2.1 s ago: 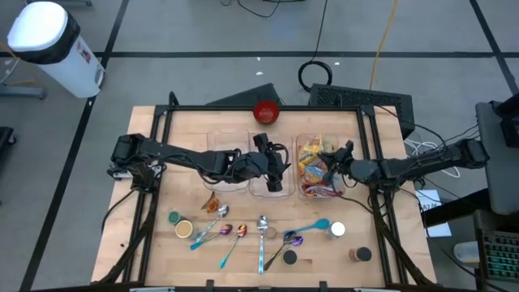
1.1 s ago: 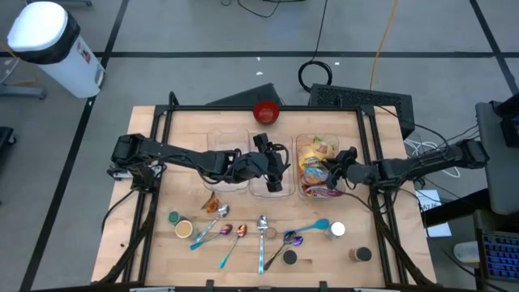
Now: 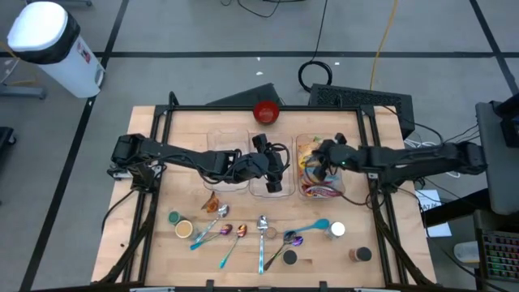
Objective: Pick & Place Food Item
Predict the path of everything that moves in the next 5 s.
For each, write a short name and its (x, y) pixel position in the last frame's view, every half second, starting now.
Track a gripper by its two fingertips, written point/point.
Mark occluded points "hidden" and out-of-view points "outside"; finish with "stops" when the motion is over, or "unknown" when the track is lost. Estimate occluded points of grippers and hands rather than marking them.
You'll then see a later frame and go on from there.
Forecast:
robot's left gripper: (285, 148)/(289, 163) (284, 148)/(288, 163) (283, 149)/(287, 164) (282, 148)/(287, 163) (274, 156)/(276, 172) (243, 152)/(246, 168) (237, 151)/(240, 167) (237, 150)/(240, 166) (237, 150)/(240, 165) (237, 152)/(240, 165) (239, 198)/(236, 214)
robot's right gripper: (313, 151)/(313, 151) (317, 152)/(317, 152) (317, 152)/(317, 152) (322, 151)/(322, 151) (325, 155)/(325, 155) (326, 161)/(326, 161) (328, 173)/(328, 173) (328, 177)/(328, 177) stops

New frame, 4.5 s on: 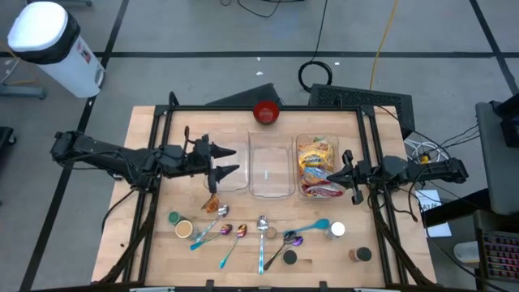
orange-brown spice packet: (211, 204) hidden hidden (211, 204) (211, 204) (211, 203) (217, 199) (228, 178) (231, 148) hidden hidden
robot's left gripper: (237, 152)/(240, 165) (239, 198)/(236, 214) (215, 191)/(223, 202) (200, 200)/(210, 208) (198, 202)/(206, 208) (202, 205)/(202, 206) (207, 206)/(208, 206) (224, 181)/(224, 181) (220, 150)/(220, 150) (215, 140)/(215, 140) (211, 148)/(211, 148)

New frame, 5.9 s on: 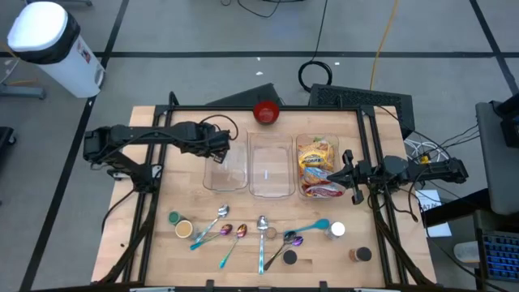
robot's left gripper: (203, 148)/(204, 148) (206, 146)/(208, 147) (205, 148)/(213, 153) (202, 173)/(210, 179) (187, 208)/(196, 213) (166, 212)/(182, 216) (162, 214)/(178, 215) (165, 216)/(181, 217) (167, 216)/(178, 217) (168, 203)/(180, 205) (191, 173)/(202, 177)

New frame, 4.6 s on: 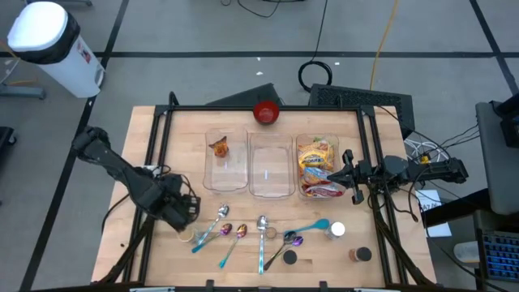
robot's left gripper: (171, 198)/(183, 200) (195, 166)/(206, 171) (214, 141)/(224, 146) (221, 134)/(231, 139) (225, 138)/(234, 144) (232, 142)/(241, 147) (234, 143)/(242, 149) (234, 141)/(244, 149) (235, 135)/(246, 144) (206, 169)/(218, 178) (182, 213)/(197, 219)

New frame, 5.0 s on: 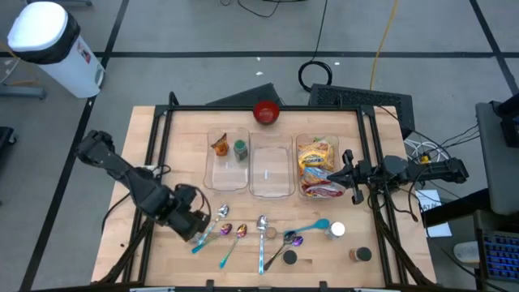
robot's left gripper: (182, 213)/(197, 219) (178, 225)/(193, 231) (179, 229)/(194, 235) (183, 226)/(197, 234) (190, 219)/(203, 226) (189, 218)/(205, 226) (200, 223)/(214, 236) (199, 219)/(213, 232) (189, 213)/(205, 226) (186, 220)/(203, 229) (185, 220)/(203, 231)

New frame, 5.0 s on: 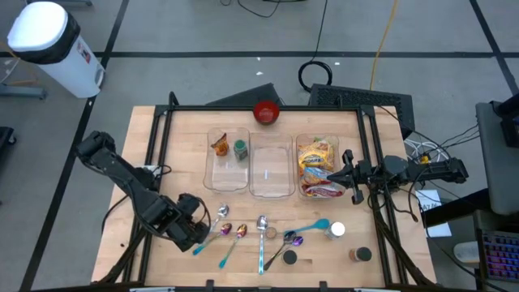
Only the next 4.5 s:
tan-lidded glass jar: hidden hidden hidden hidden hidden hidden (204, 215) (211, 191) (218, 166) (222, 158)
robot's left gripper: (185, 220)/(203, 231) (180, 214)/(198, 224) (179, 219)/(198, 227) (182, 222)/(200, 230) (180, 222)/(199, 230) (184, 221)/(197, 227) (197, 201)/(208, 208) (204, 160)/(216, 166) (210, 148)/(222, 155) (212, 150)/(223, 158)

